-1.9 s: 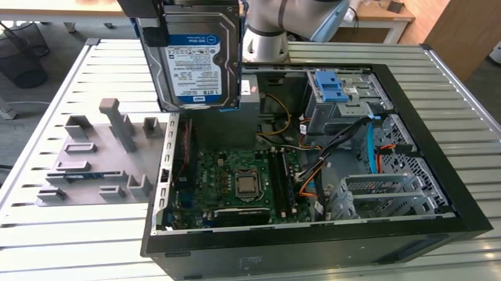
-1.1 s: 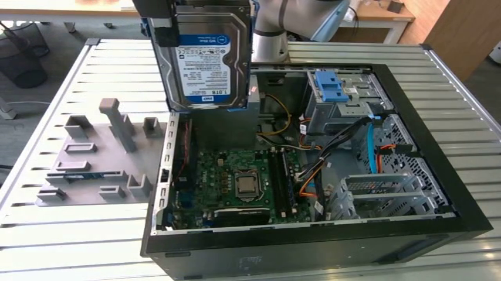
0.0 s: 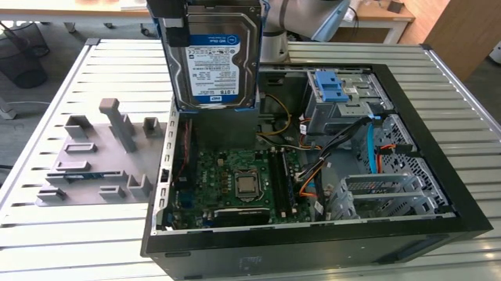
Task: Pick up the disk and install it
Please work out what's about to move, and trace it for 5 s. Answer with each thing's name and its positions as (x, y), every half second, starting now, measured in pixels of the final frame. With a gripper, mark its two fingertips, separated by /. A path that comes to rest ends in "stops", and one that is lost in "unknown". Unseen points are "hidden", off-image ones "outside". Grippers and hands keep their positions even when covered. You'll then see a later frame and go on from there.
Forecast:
hard disk in blue caddy: (214, 55) (217, 55) (222, 55) (226, 55) (231, 55) (236, 55) (243, 55) (250, 55) (256, 55) (261, 55) (267, 55)
gripper: (182, 32)/(180, 45) (186, 32)/(185, 45) (191, 32)/(190, 45) (195, 32)/(194, 46) (201, 32)/(200, 46) (207, 32)/(207, 46) (213, 32)/(213, 46) (219, 32)/(219, 46) (225, 32)/(226, 46) (231, 32)/(232, 46) (237, 32)/(239, 46)

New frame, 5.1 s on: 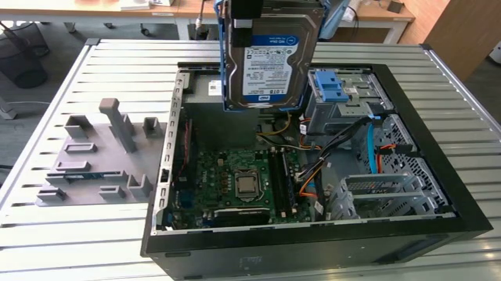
hard disk in blue caddy: (268, 55) (273, 55) (280, 55) (283, 55) (285, 55) (286, 55) (287, 56) (288, 57) (290, 66) (292, 76) (294, 86)
gripper: (238, 32)/(240, 46) (244, 32)/(246, 46) (250, 32)/(252, 46) (256, 32)/(259, 46) (258, 32)/(261, 46) (258, 32)/(261, 46) (258, 32)/(261, 46) (258, 34)/(261, 47) (259, 42)/(262, 56) (260, 53)/(263, 69) (262, 63)/(265, 80)

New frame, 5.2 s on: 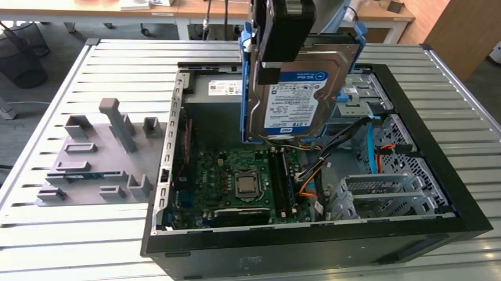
hard disk in blue caddy: (294, 90) (302, 94) (317, 100) (322, 111) (329, 120) (340, 126) (346, 131) (351, 135) (354, 138) (356, 141) (360, 144)
gripper: (262, 66)/(265, 82) (270, 70)/(274, 87) (287, 76)/(292, 93) (292, 87)/(296, 105) (297, 97)/(302, 116) (313, 103)/(319, 122) (320, 110)/(326, 129) (320, 111)/(327, 130) (322, 116)/(329, 136) (324, 119)/(330, 139) (332, 120)/(339, 140)

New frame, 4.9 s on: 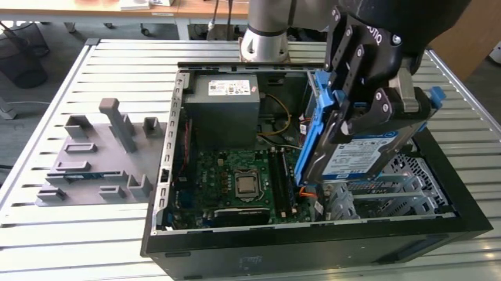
hard disk in blue caddy: (359, 144) (368, 144) (378, 145) (388, 146) (398, 147) (401, 147) (404, 147) (407, 147) (409, 147) (413, 147) (415, 148)
gripper: (330, 120)/(337, 140) (341, 122)/(349, 142) (356, 122)/(364, 142) (362, 122)/(371, 142) (371, 122)/(380, 142) (379, 123)/(388, 142) (379, 123)/(388, 142) (379, 123)/(389, 143) (382, 123)/(391, 143) (386, 123)/(395, 143) (388, 124)/(398, 143)

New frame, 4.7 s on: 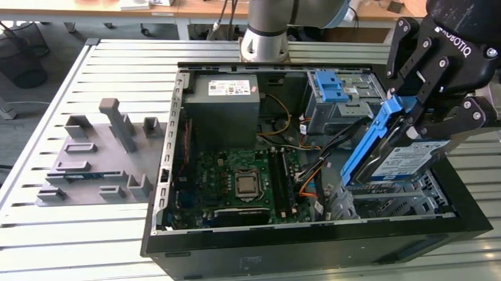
hard disk in blue caddy: (414, 148) (416, 148) (419, 149) (421, 151) (420, 152) (419, 154) (417, 156) (415, 157) (414, 159) (413, 160) (411, 162)
gripper: (387, 124)/(396, 143) (389, 124)/(399, 144) (392, 125)/(402, 145) (393, 127)/(403, 146) (394, 129)/(404, 148) (393, 130)/(403, 149) (392, 132)/(401, 151) (390, 134)/(400, 153) (389, 135)/(399, 154) stops

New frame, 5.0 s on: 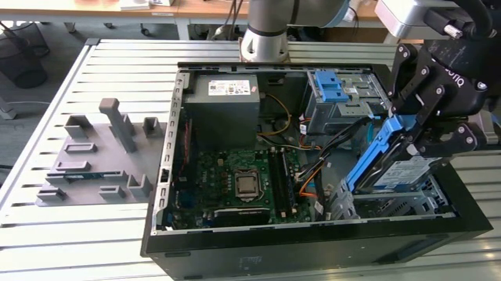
hard disk in blue caddy: (411, 162) (410, 163) (409, 164) (407, 165) (406, 167) (404, 169) (402, 170) (400, 172) (398, 174) (397, 176) (395, 177)
gripper: (388, 139)/(397, 157) (387, 140)/(397, 159) (387, 141)/(396, 160) (385, 143)/(394, 162) (384, 145)/(393, 164) (383, 147)/(391, 165) (381, 149)/(390, 167) (380, 151)/(388, 169) (378, 153)/(386, 171) (377, 155)/(385, 173) (376, 157)/(383, 174)

